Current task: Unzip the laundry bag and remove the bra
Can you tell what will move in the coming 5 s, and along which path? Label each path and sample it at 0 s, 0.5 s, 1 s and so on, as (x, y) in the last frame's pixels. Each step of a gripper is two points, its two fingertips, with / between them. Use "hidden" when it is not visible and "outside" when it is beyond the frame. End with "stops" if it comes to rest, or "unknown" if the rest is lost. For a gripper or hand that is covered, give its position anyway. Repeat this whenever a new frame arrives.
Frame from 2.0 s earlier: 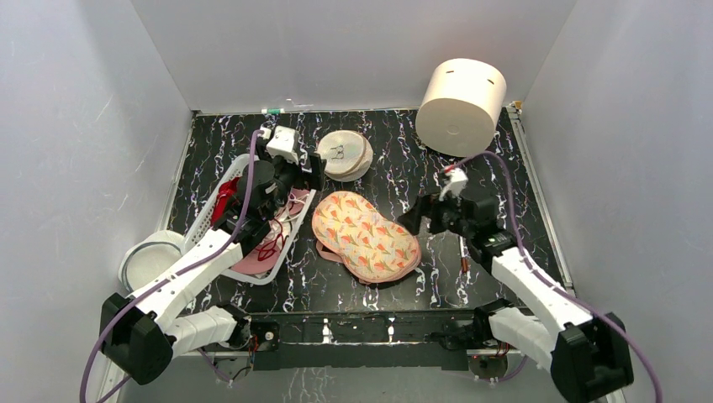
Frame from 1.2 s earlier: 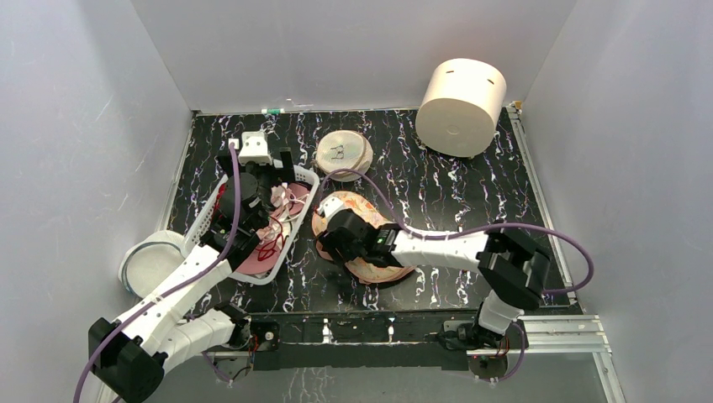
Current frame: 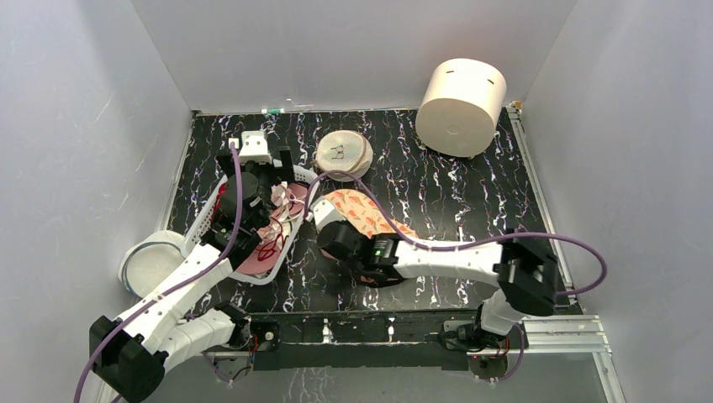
peach patterned laundry bag: (367, 236) (364, 229) (379, 221) (397, 225) stops
pale mint bra: hidden (360, 236) (369, 231) (373, 230) (373, 230) (373, 230) (373, 230) (373, 230) (373, 230) (373, 231) (373, 222)
robot's left gripper: (242, 150)/(280, 148) (245, 151)/(282, 149) (248, 152)/(285, 151) (249, 152)/(287, 151) (252, 152)/(289, 151) (278, 158)/(312, 164) (344, 193)/(368, 210) (367, 251)/(384, 268) (366, 259)/(377, 270) (371, 262)/(380, 272) (373, 270)/(374, 271)
robot's right gripper: (339, 235)/(339, 235) (363, 205)/(363, 205) (405, 183)/(405, 183) (434, 188)/(434, 188) (428, 180)/(451, 178) (404, 225)/(429, 224) (409, 223)/(434, 225) (405, 222)/(428, 222) stops

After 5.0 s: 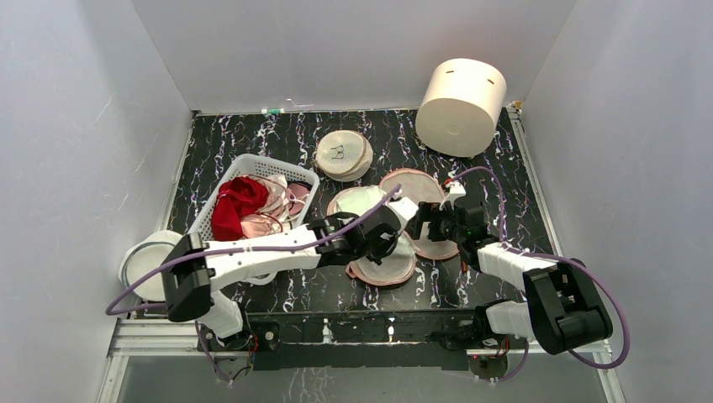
pale mint bra: (373, 222) (362, 200) (312, 137) (298, 136) (282, 156) (272, 182) (264, 192) (258, 200) (257, 201) (258, 211) (258, 216)
robot's left gripper: (384, 245)/(384, 245) (360, 166)/(360, 166) (315, 99)/(315, 99) (284, 105)/(284, 105) (247, 143)/(247, 143) (240, 177)/(240, 177) (221, 200)/(221, 200) (211, 216)/(211, 216) (202, 218)/(202, 218) (192, 221)/(206, 213) (228, 206)/(262, 194)

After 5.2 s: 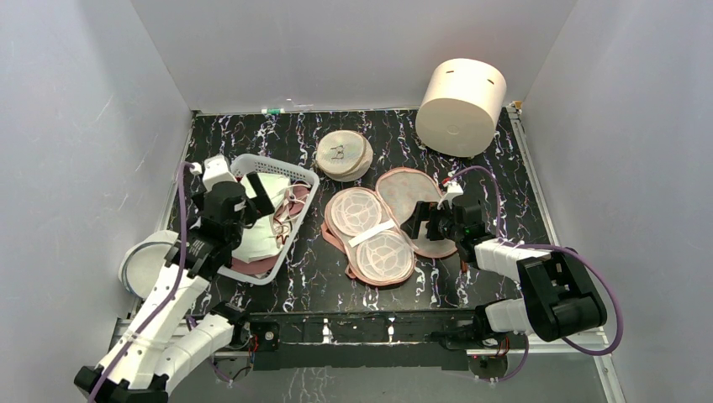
peach patterned laundry bag: (396, 226) (396, 226) (396, 226) (396, 226) (396, 226) (396, 226) (396, 226) (396, 222) (392, 219) (381, 224) (370, 232)
robot's left gripper: (229, 207)/(262, 195) (234, 253)/(262, 233) (226, 236)/(255, 216) (258, 189)/(290, 186) (283, 174)/(313, 180) (282, 174)/(314, 182) stops
robot's right gripper: (402, 226)/(424, 224) (401, 226)/(424, 224) (401, 226)/(424, 224) (406, 220)/(430, 219) (451, 206)/(471, 214) (466, 213)/(477, 222) (460, 216)/(465, 223) (464, 213)/(464, 213) (449, 194)/(449, 194) (416, 207)/(416, 207) (368, 236)/(368, 236)

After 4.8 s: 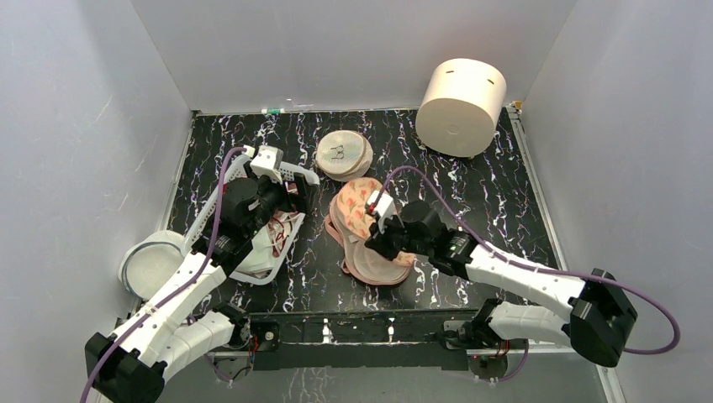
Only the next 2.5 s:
robot's left gripper: (285, 177)/(316, 185) (286, 177)/(317, 185) (286, 177)/(317, 185) (286, 177)/(317, 185) (282, 178)/(313, 186) (243, 151)/(281, 151)
robot's right gripper: (365, 243)/(365, 243) (357, 266)/(357, 266) (352, 271)/(354, 269) (342, 271)/(357, 247) (404, 193)/(433, 191) (465, 148)/(503, 152)

